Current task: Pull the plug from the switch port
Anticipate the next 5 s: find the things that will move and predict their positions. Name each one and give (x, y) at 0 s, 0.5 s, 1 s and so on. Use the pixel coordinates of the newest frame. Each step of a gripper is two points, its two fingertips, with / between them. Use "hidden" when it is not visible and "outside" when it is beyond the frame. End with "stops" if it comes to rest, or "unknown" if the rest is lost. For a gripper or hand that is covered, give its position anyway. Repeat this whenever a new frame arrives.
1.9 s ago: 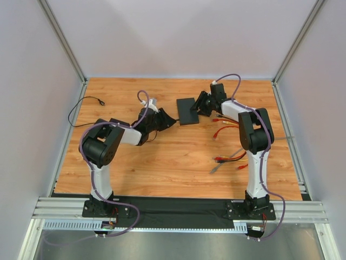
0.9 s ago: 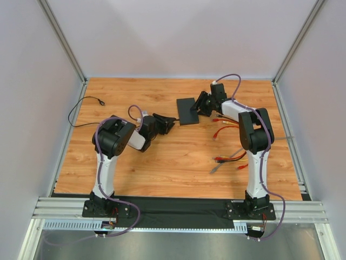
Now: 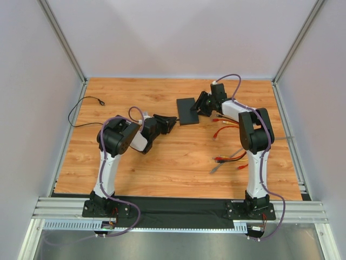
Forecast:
robot's right gripper: (192, 109)/(197, 113) (192, 109)/(198, 113) (195, 107)/(201, 110) (187, 107)/(187, 107) (188, 108)/(188, 108) (190, 108)/(190, 108) (183, 108)/(190, 108) (180, 115)/(191, 112) stops

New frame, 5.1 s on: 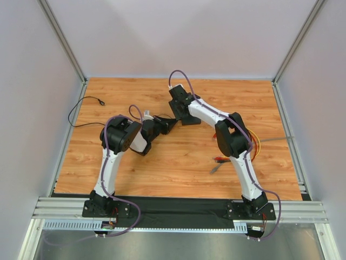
black network switch: (190, 112) (189, 113) (192, 113) (199, 112) (201, 111) (201, 111) (201, 111) (198, 111) (190, 109) (186, 107) (186, 107)
black power plug on thin cable: (178, 120) (178, 120) (174, 119) (167, 117) (160, 117) (153, 112) (168, 109) stops
robot's left gripper: (176, 120)/(176, 120) (176, 121)/(176, 120) (176, 120)/(176, 120) (165, 116)/(165, 116) (159, 116)/(159, 116) (135, 117)/(138, 115) (137, 120)/(143, 117) (153, 114)/(156, 113) (165, 110)/(167, 110) (170, 118)/(172, 118) (173, 117)/(175, 116)
robot's right gripper: (182, 116)/(194, 111) (182, 116)/(193, 111) (183, 116)/(194, 111) (193, 115)/(204, 110) (187, 117)/(199, 114) (196, 100)/(209, 100) (212, 106)/(222, 108) (215, 113)/(217, 113) (190, 117)/(192, 117) (201, 104)/(212, 109) (193, 86)/(202, 91)

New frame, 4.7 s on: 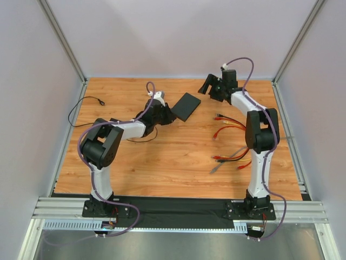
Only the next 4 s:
black network switch: (186, 107) (186, 107) (186, 108) (186, 110) (187, 114) (187, 118) stops
robot's left gripper: (173, 117)/(175, 117) (174, 117)/(175, 117) (175, 121)/(176, 120) (175, 120)/(177, 120) (173, 121)/(175, 121) (170, 124)/(171, 123) (165, 125)/(170, 123) (157, 133)/(163, 132) (152, 143)/(158, 141)
robot's right gripper: (199, 91)/(210, 96) (192, 90)/(201, 95) (190, 93)/(197, 97) (193, 100)/(197, 102) (199, 110)/(202, 112) (194, 121)/(201, 123) (194, 120)/(206, 124) (204, 134)/(220, 138) (204, 147)/(220, 152)

